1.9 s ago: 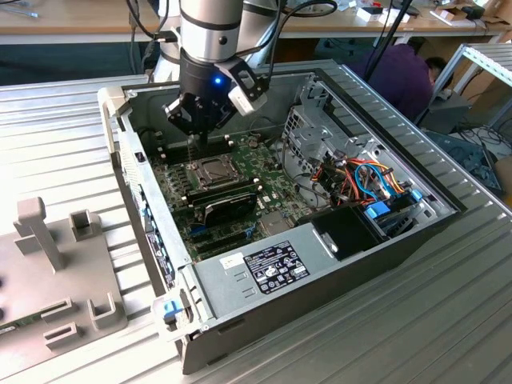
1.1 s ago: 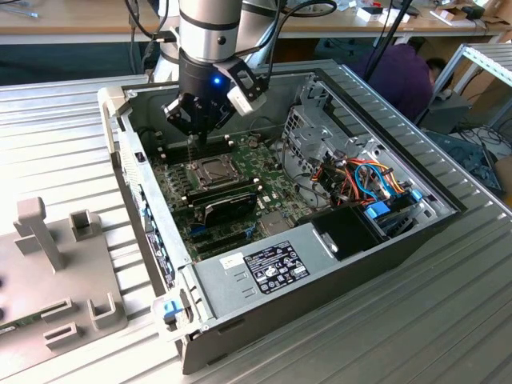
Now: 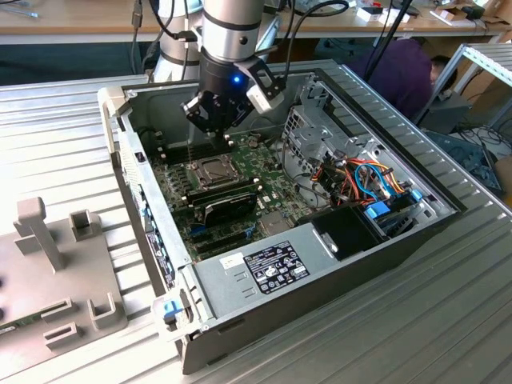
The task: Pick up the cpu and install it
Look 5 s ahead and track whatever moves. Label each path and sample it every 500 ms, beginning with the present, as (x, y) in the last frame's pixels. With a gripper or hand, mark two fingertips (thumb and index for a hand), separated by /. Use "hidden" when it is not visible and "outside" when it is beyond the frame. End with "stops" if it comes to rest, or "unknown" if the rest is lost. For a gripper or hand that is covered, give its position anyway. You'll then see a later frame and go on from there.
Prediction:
gripper: (217, 142)/(216, 142) (219, 144)/(218, 144) (219, 144)/(219, 144) (219, 144)/(219, 144) (218, 144)/(218, 144) (216, 145)/(216, 145) (215, 145)/(215, 145) (215, 145)/(215, 145) (215, 145)/(215, 145) (211, 146)/(211, 146) (201, 148)/(201, 148)

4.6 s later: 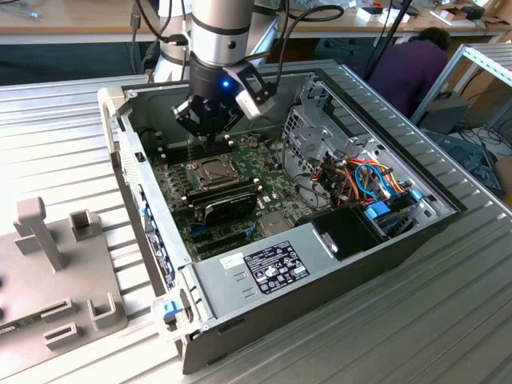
gripper: (209, 146)/(209, 146) (200, 148)/(200, 148) (200, 148)/(200, 149) (200, 149)/(200, 149) (199, 148)/(199, 148) (196, 147)/(196, 147) (191, 145)/(190, 145) stops

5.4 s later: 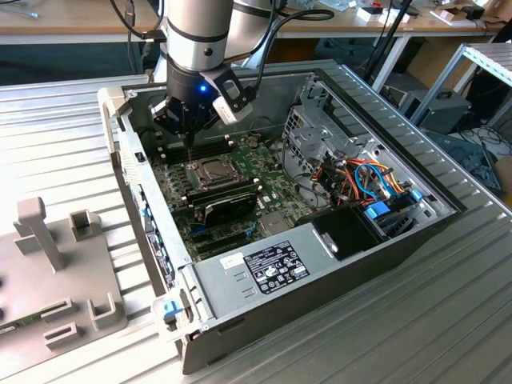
gloved human hand on the left: outside outside outside (483, 42)/(475, 42) (472, 64)/(463, 63) (457, 91)/(448, 90) (463, 84)/(456, 85) (459, 82)/(453, 84) (449, 84)/(443, 86) (439, 86)/(433, 88) (429, 88)/(424, 89)
gloved human hand on the right: outside outside outside outside outside outside (471, 86)/(476, 91) (468, 87)/(472, 92) (462, 87)/(467, 92) (456, 88)/(461, 93) (451, 88)/(455, 93)

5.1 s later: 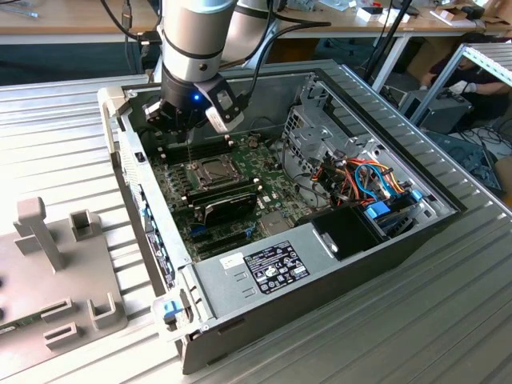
thin metal CPU socket lever: (190, 152) (190, 152) (190, 152) (190, 152) (198, 152) (203, 151) stops
gloved human hand on the left: (427, 88)/(422, 90) (427, 88)/(421, 90) (426, 88)/(421, 90) (426, 88)/(420, 90) (410, 89)/(404, 88) (405, 88)/(399, 86) (422, 82)/(416, 82) (422, 84)/(416, 84) (417, 88)/(412, 87) (415, 91)/(410, 91) (416, 93)/(411, 93)
gripper: (181, 137)/(181, 138) (181, 138)/(180, 138) (181, 139)/(180, 139) (182, 139)/(182, 139) (186, 138)/(185, 138) (193, 137)/(193, 137) (197, 137)/(197, 137) (203, 138)/(202, 138) stops

